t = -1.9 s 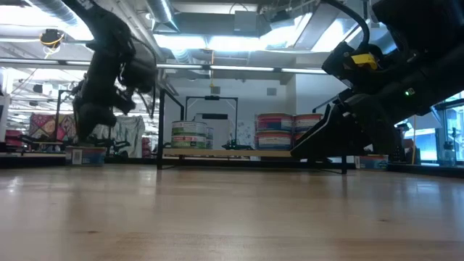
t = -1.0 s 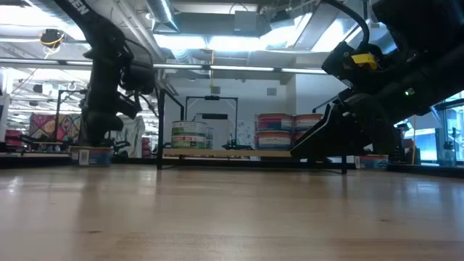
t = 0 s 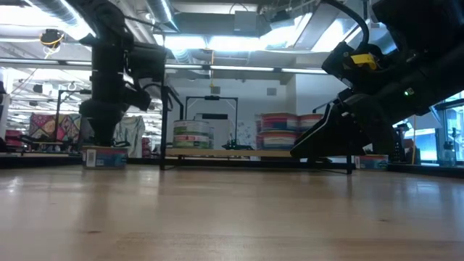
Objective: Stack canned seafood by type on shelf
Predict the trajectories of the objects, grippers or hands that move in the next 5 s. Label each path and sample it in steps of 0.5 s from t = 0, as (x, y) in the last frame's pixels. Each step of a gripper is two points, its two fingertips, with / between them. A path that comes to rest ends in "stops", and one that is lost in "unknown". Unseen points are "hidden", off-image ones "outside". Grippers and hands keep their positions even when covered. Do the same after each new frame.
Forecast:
blue and pink seafood can: (104, 158) (106, 158) (112, 159) (125, 162) (174, 164) (237, 167) (215, 166) (204, 166) (198, 161) (195, 157) (194, 154)
robot's left gripper: (107, 147)/(105, 150) (108, 147)/(104, 150) (104, 148)/(96, 151) (131, 144)/(122, 145) (178, 156)/(171, 158) (239, 151)/(238, 152) (205, 124)/(200, 123) (189, 143)/(182, 143) (180, 147)/(173, 145) stops
robot's right gripper: (292, 153)/(295, 144) (292, 153)/(295, 144) (292, 153)/(295, 144) (292, 153)/(295, 144) (290, 151)/(294, 144) (275, 130)/(277, 125) (255, 100)/(251, 92) (254, 98)/(245, 87) (239, 163)/(221, 125) (224, 175)/(206, 133) (218, 178)/(201, 140)

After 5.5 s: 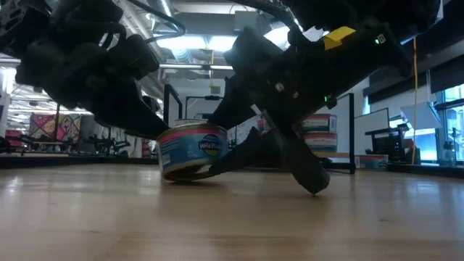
blue and pink seafood can: (193, 152) (209, 133) (225, 115) (233, 115) (238, 129) (241, 136) (241, 137) (240, 141) stops
robot's left gripper: (176, 141)/(171, 137) (150, 133)/(146, 131) (151, 132)/(147, 129) (151, 131)/(148, 129) (151, 132)/(148, 129) (151, 132)/(147, 129) (151, 132)/(147, 129) (151, 132)/(148, 129) (152, 130)/(149, 127) (155, 127)/(151, 123) (162, 121)/(160, 117)
robot's right gripper: (212, 165)/(204, 138) (220, 97)/(218, 80) (227, 97)/(228, 87) (233, 112)/(237, 105) (236, 131)/(240, 124) (239, 137)/(243, 128) (237, 139)/(242, 127) (235, 131)/(241, 121) (255, 83)/(255, 78) (372, 92)/(356, 91) (408, 115)/(400, 108)

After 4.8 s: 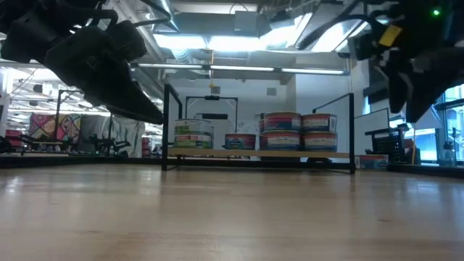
blue and pink seafood can: (371, 162) (371, 162) (371, 162) (371, 162) (371, 162) (371, 162) (371, 162) (371, 162) (372, 162) (376, 163) (381, 163)
robot's right gripper: (409, 121)/(393, 112) (387, 101)/(394, 97) (363, 106)/(376, 104) (359, 121)/(366, 120) (357, 109)/(357, 109) (364, 121)/(364, 120) (369, 137)/(369, 137) (368, 149)/(368, 149) (368, 157)/(368, 156) (374, 153)/(374, 153) (383, 154)/(383, 154)

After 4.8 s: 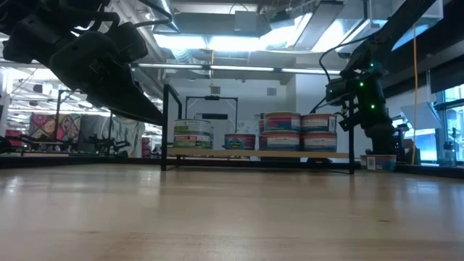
blue and pink seafood can: (378, 163) (386, 163) (388, 163) (388, 163) (388, 163) (390, 163) (393, 164) (395, 164) stops
robot's left gripper: (164, 121)/(162, 118) (164, 121)/(162, 118) (164, 121)/(161, 118) (182, 102)/(183, 100) (179, 118)/(183, 120) (167, 128)/(171, 131) (147, 137)/(152, 141) stops
robot's right gripper: (380, 154)/(380, 154) (392, 154)/(391, 154) (396, 152)/(396, 152) (377, 146)/(377, 146) (370, 146)/(370, 146) (369, 146)/(369, 146) (380, 153)/(380, 152) (390, 155)/(390, 155) (392, 137)/(392, 137) (399, 143)/(400, 143) (401, 146)/(402, 146)

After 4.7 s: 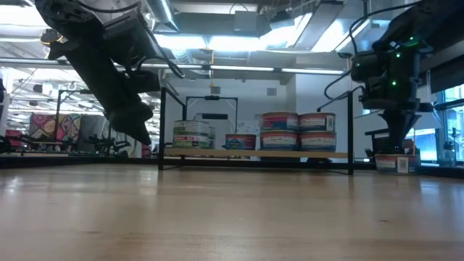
blue and pink seafood can: (397, 164) (397, 164) (397, 164) (406, 165) (413, 166) (407, 167) (396, 167) (349, 167) (293, 166) (266, 166) (258, 166)
robot's left gripper: (146, 138)/(149, 143) (146, 138)/(149, 143) (146, 138)/(149, 143) (146, 138)/(149, 143) (146, 138)/(149, 143) (146, 138)/(149, 143) (146, 138)/(149, 143) (161, 120)/(164, 122) (166, 98)/(167, 96) (182, 102)/(183, 99) (203, 99)/(207, 94)
robot's right gripper: (394, 143)/(395, 143) (410, 155)/(411, 155) (401, 153)/(402, 153) (419, 156)/(420, 156) (417, 155)/(418, 155) (422, 154)/(422, 154) (398, 159)/(398, 159) (342, 155)/(342, 156) (283, 155)/(284, 156) (229, 144)/(229, 145) (287, 97)/(287, 97)

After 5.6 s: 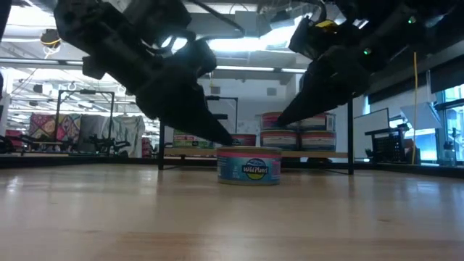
blue and pink seafood can: (249, 166) (246, 166) (243, 166) (234, 164) (225, 162) (221, 160) (218, 158) (215, 157) (213, 155) (215, 134) (220, 104)
robot's left gripper: (229, 139)/(230, 139) (235, 137)/(233, 136) (228, 148)/(225, 148) (210, 155)/(205, 153) (208, 156)/(203, 154) (207, 157)/(202, 155) (201, 156)/(196, 152) (201, 155)/(196, 151) (201, 155)/(196, 150) (196, 139)/(191, 132) (159, 127)/(155, 123)
robot's right gripper: (277, 123)/(277, 123) (273, 122)/(273, 122) (273, 122)/(273, 122) (268, 108)/(264, 109) (272, 145)/(249, 124) (265, 170)/(242, 138) (252, 178)/(230, 143) (243, 184)/(222, 147) (230, 174)/(214, 146) (229, 157)/(218, 134) (226, 83)/(225, 68)

